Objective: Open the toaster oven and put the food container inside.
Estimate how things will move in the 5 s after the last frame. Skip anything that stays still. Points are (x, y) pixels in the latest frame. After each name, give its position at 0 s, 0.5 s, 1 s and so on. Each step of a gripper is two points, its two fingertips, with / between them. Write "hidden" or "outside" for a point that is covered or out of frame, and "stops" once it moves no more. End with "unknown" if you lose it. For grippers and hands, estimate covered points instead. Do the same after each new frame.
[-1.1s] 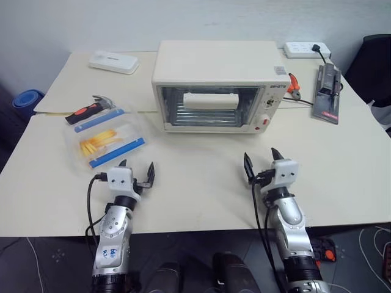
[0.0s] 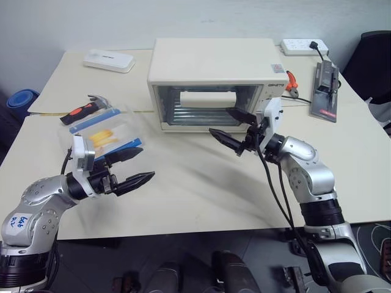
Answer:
toaster oven glass door with white handle: (206, 106) (206, 108) (205, 112) (206, 134) (208, 150) (207, 153) (211, 154) (206, 155) stops
clear food container with blue clips: (102, 138) (102, 138) (102, 138) (103, 138) (104, 137) (105, 137) (110, 136) (103, 139) (104, 140) (142, 148) (186, 146)
left gripper: (143, 149)/(155, 173) (142, 145)/(154, 169) (141, 141)/(153, 163) (146, 115)/(150, 119) (171, 148)/(173, 150) (140, 167)/(148, 168) (26, 169)/(53, 166) (75, 133)/(78, 136) (74, 144)/(75, 146) (107, 141)/(108, 143) (149, 137)/(150, 139)
right gripper: (209, 129)/(226, 109) (209, 132)/(226, 111) (212, 136)/(231, 114) (215, 170)/(231, 145) (233, 194)/(246, 168) (245, 180)/(262, 152) (227, 171)/(243, 138) (222, 173)/(237, 140) (222, 174)/(239, 143) (230, 178)/(248, 149) (239, 182)/(258, 155)

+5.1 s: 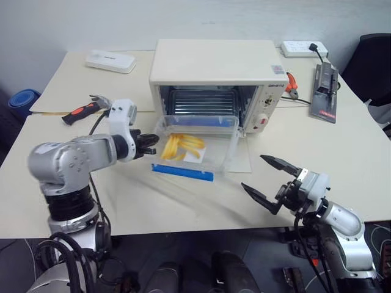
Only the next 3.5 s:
toaster oven glass door with white handle: (206, 154) (206, 154) (210, 153) (208, 153) (204, 154) (207, 144) (207, 121) (210, 107)
clear food container with blue clips: (195, 145) (198, 141) (203, 140) (204, 127) (204, 112) (208, 106) stops
left gripper: (158, 136)/(159, 139) (155, 120)/(159, 123) (160, 160)/(162, 163) (153, 161)/(156, 167) (142, 148)/(147, 160) (119, 148)/(125, 168) (112, 159)/(121, 182) (105, 168)/(117, 194)
right gripper: (241, 183)/(260, 156) (242, 180)/(261, 157) (223, 177)/(228, 171) (225, 164)/(226, 162) (234, 148)/(235, 146) (251, 156)/(253, 152) (249, 149)/(254, 139) (250, 169)/(255, 147)

